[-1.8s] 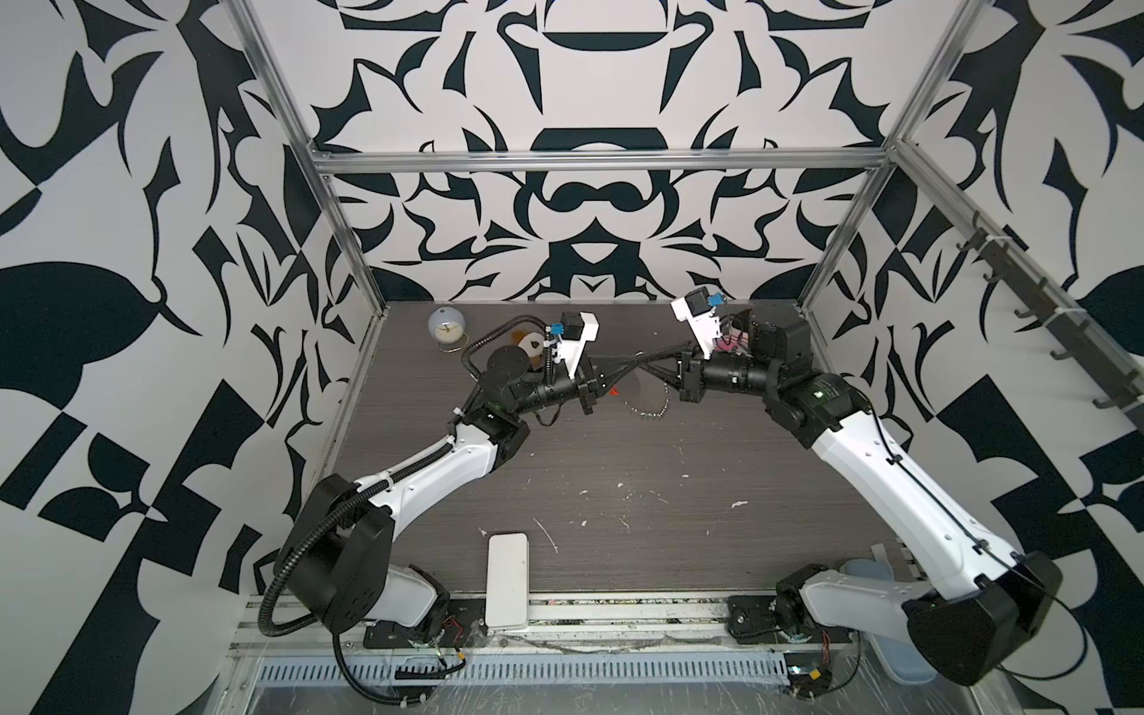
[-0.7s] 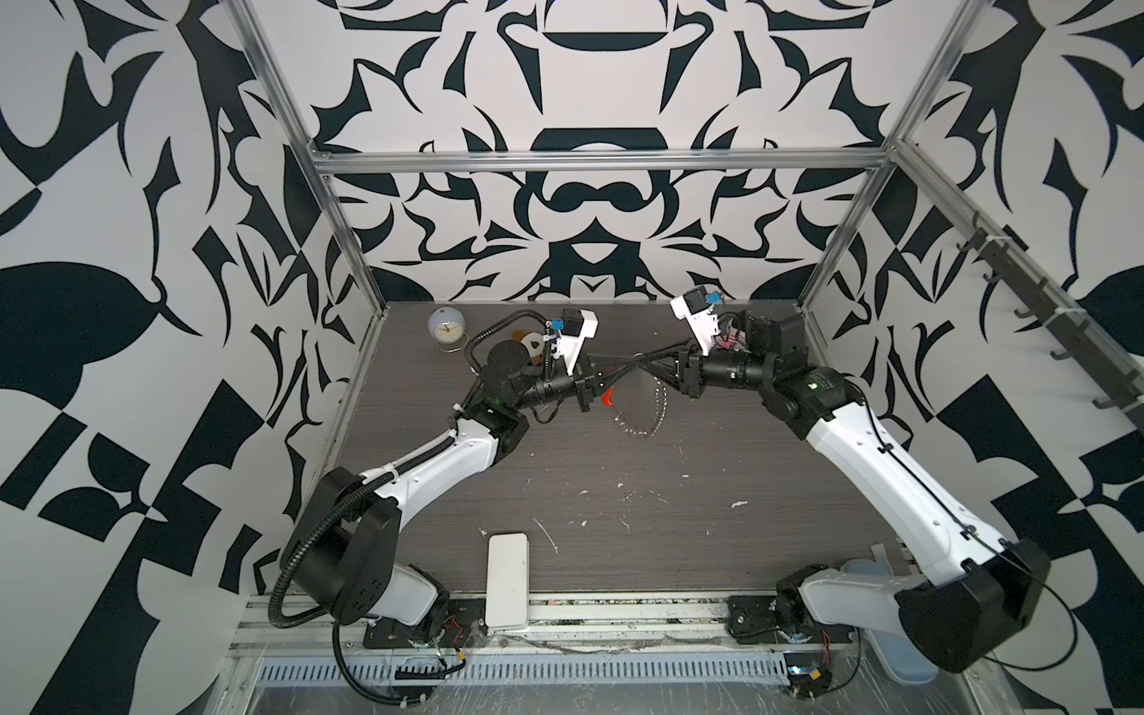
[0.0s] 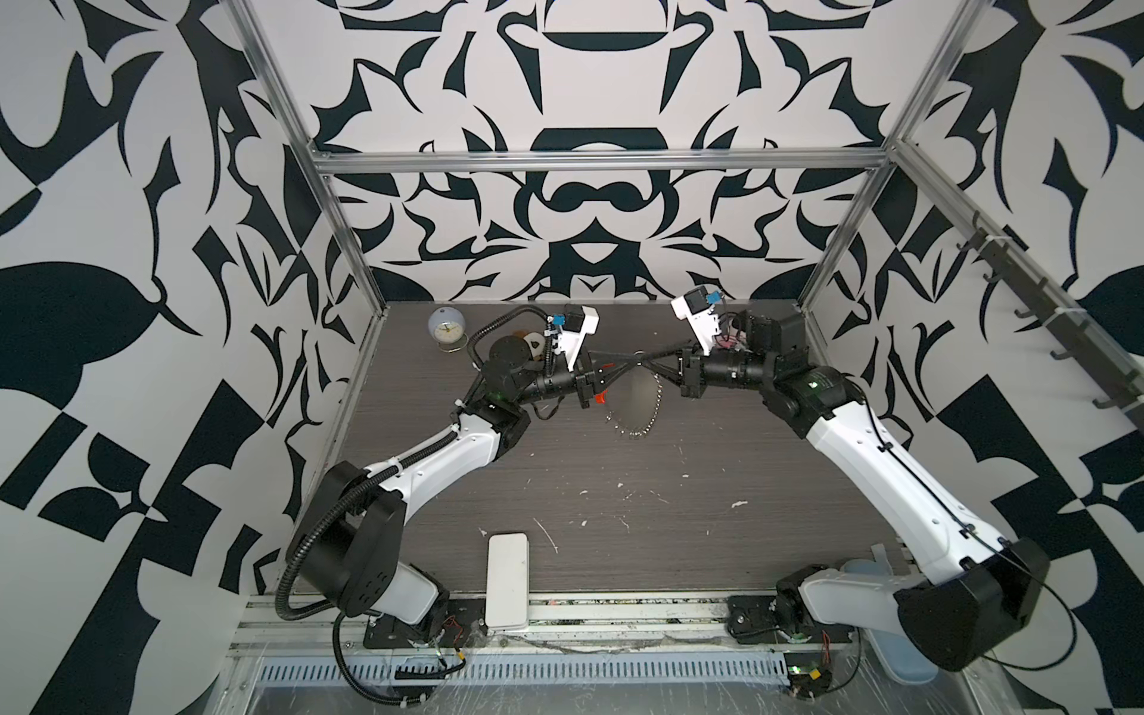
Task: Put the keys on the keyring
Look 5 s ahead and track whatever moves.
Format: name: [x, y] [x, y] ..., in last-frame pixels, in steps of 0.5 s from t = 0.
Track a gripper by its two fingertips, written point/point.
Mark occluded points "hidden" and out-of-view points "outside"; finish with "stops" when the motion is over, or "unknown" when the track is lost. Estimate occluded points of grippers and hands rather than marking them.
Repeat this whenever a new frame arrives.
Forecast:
robot's left gripper: [636, 359]/[636, 359] [625, 362]/[631, 372] [619, 375]/[623, 384] [627, 368]/[631, 380] [631, 375]/[633, 380] [633, 378]/[633, 378] [634, 374]/[634, 374] [632, 365]/[632, 365] [634, 361]/[634, 361] [639, 358]/[639, 358] [645, 350]/[645, 350]
robot's right gripper: [642, 360]/[642, 360] [644, 367]/[644, 367] [646, 384]/[646, 384] [641, 384]/[641, 384] [638, 384]/[638, 383] [638, 383]/[638, 383] [663, 369]/[676, 361] [642, 387]/[651, 383] [639, 393]/[648, 388] [657, 381]/[672, 374] [651, 383]/[664, 376]

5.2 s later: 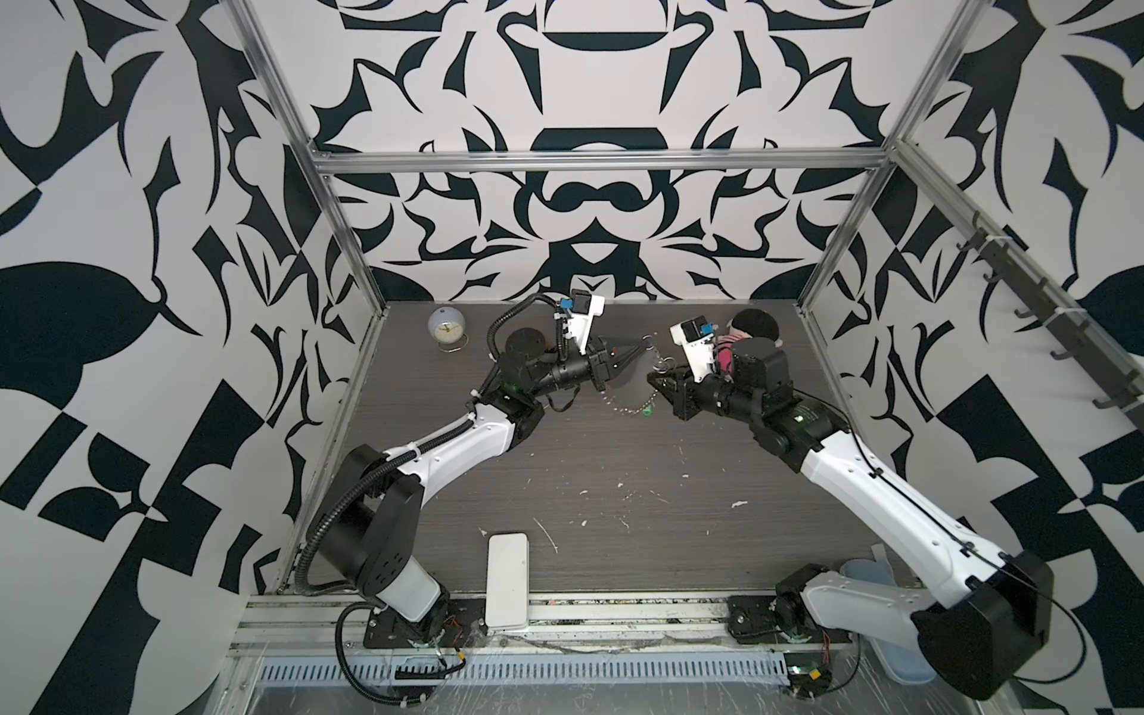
large metal keyring with red handle: [627, 375] [633, 384] [641, 398] [645, 409] [650, 419] [656, 424] [656, 420] [655, 426] [654, 433] [649, 425] [643, 418]
robot's left gripper: [646, 342]/[646, 342] [648, 338]/[648, 338] [650, 355]/[650, 355] [647, 372]/[647, 372] [647, 376]/[647, 376] [643, 370]/[643, 370] [644, 358]/[644, 358] [636, 353]/[636, 353] [633, 370]/[633, 370] [628, 365]/[628, 365] [628, 359]/[628, 359]
robot's right gripper: [650, 378]/[653, 376] [653, 378]/[655, 378] [665, 390]/[666, 389] [663, 404]/[665, 403] [666, 406]/[667, 405] [665, 404]/[666, 403] [663, 395]/[665, 394] [656, 386]/[658, 386] [657, 394]/[658, 393] [655, 386]/[656, 386] [647, 389]/[650, 387]

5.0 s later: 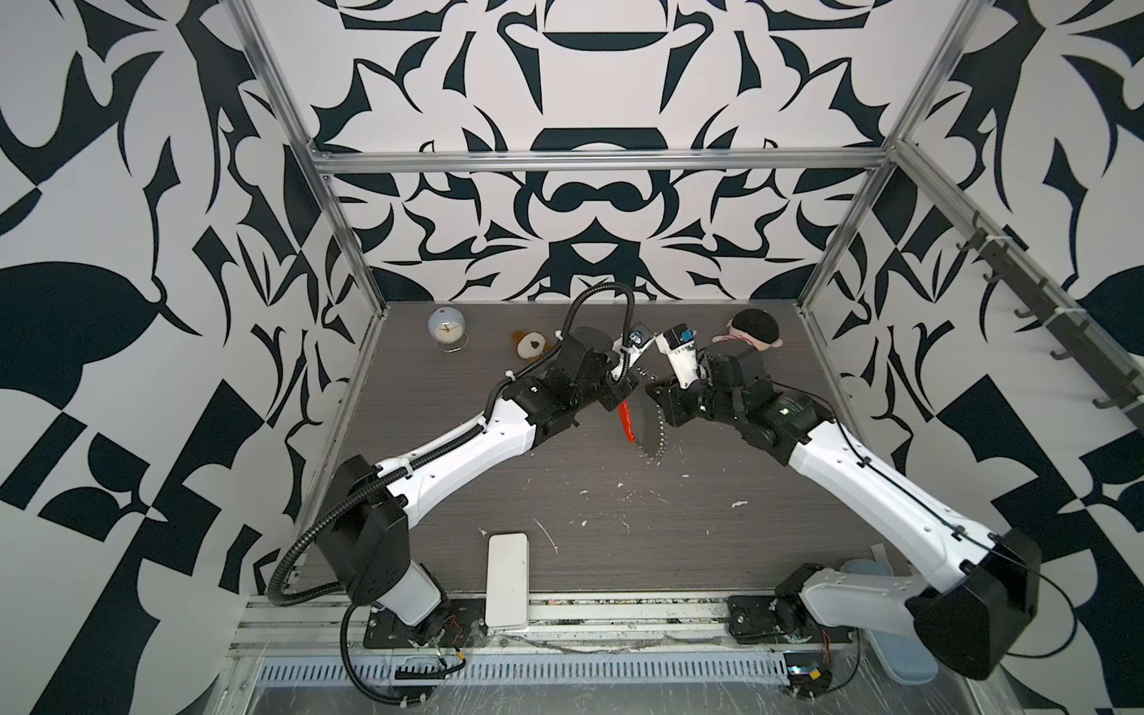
large metal keyring with red handle: [643, 418] [630, 384] [651, 408] [655, 411] [635, 377] [643, 372] [638, 383] [638, 379] [643, 385] [642, 381] [635, 368]
robot's left gripper: [628, 359]/[628, 359] [637, 361]/[637, 361] [647, 368]/[647, 368] [658, 360]/[658, 360] [643, 348]/[643, 348] [644, 349]/[644, 349] [644, 349]/[644, 349] [646, 351]/[646, 351] [646, 350]/[646, 350] stops
robot's right gripper: [647, 389]/[650, 387] [660, 383]/[671, 377] [667, 370]/[678, 368] [660, 374]/[667, 371] [663, 360]/[669, 356] [654, 357]/[658, 354] stops

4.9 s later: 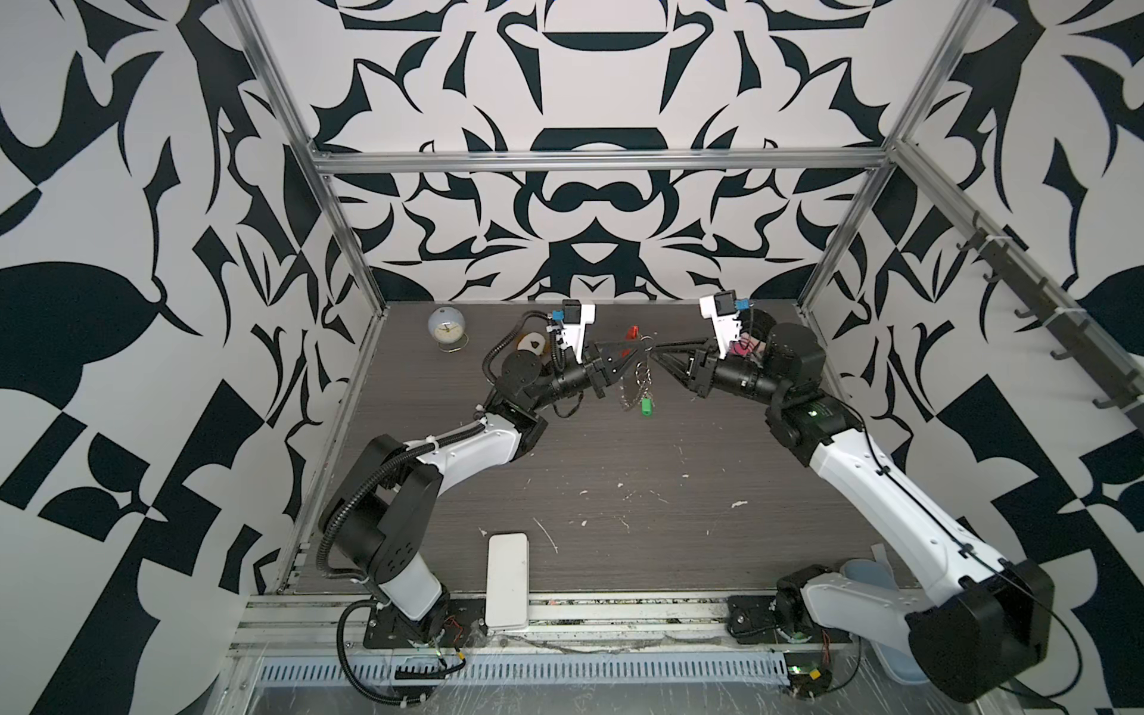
large metal keyring with red handle: [635, 368] [635, 368] [636, 367] [645, 379] [643, 387] [639, 402] [624, 402] [622, 406] [625, 413] [622, 409] [615, 395]
robot's left gripper: [642, 342]/[642, 342] [643, 343]/[643, 343] [643, 344]/[643, 344] [645, 347]/[647, 349] [635, 351]/[640, 357] [625, 356]/[628, 368] [622, 364]/[624, 374] [621, 359]/[623, 370] [623, 365]/[625, 376] [626, 371]/[626, 371] [614, 373]/[614, 373]
robot's right gripper: [652, 351]/[656, 348] [649, 349]/[649, 349] [649, 350]/[649, 350] [651, 355]/[651, 355] [650, 366]/[650, 366] [647, 369]/[647, 369] [636, 377]/[636, 377] [634, 379]/[634, 379] [631, 380]/[631, 380] [631, 376]/[631, 376] [665, 375]/[671, 372]

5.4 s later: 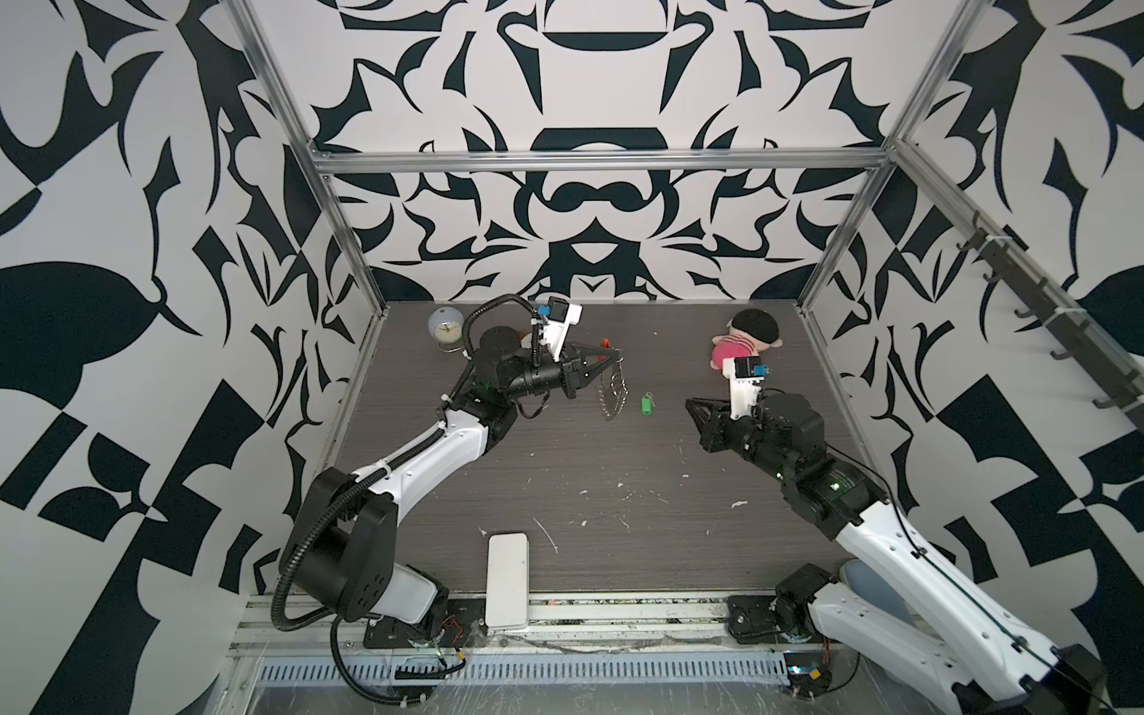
large metal keyring with red handle: [611, 383] [607, 387] [602, 391] [597, 395] [602, 391] [594, 399] [588, 406] [597, 400] [595, 401] [590, 405] [585, 413]
robot's left gripper: [616, 352]/[616, 352] [615, 353]/[615, 353] [601, 348]/[601, 348] [595, 362]/[595, 362] [599, 360]/[599, 360] [598, 359]/[598, 359] [595, 366]/[595, 366] [598, 366]/[598, 366] [594, 362]/[594, 362] [591, 365]/[591, 365] [585, 379]/[585, 379]
robot's right gripper: [687, 402]/[691, 401] [685, 399]/[690, 399] [668, 408]/[675, 409] [647, 386]/[658, 390] [649, 388]/[658, 392] [627, 401]/[636, 405] [632, 402]/[643, 404] [631, 393]/[640, 397] [628, 401]/[636, 405] [629, 400]/[629, 400] [654, 430]/[654, 430]

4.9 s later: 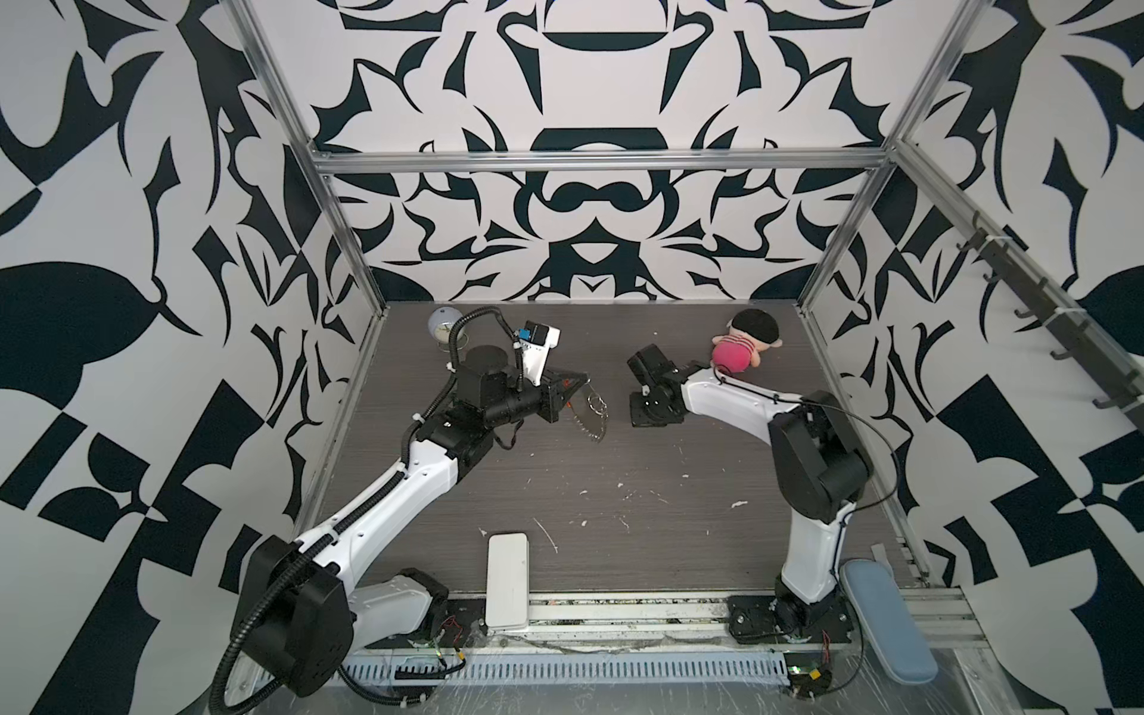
robot's left gripper: [584, 375]/[584, 375] [596, 375]/[596, 375] [595, 372]/[595, 372] [596, 371]/[596, 371] [596, 374]/[596, 374] [597, 375]/[597, 375] [597, 376]/[597, 376] [599, 377]/[599, 377] [599, 377]/[599, 377] [592, 373]/[592, 373] [599, 357]/[599, 357]
robot's right gripper: [647, 417]/[647, 417] [654, 446]/[654, 446] [645, 441]/[646, 441] [641, 441]/[650, 439] [645, 443]/[653, 441] [643, 442]/[651, 441] [643, 442]/[651, 441] [643, 442]/[649, 441] [646, 442]/[646, 442] [660, 407]/[660, 407] [650, 402]/[650, 402]

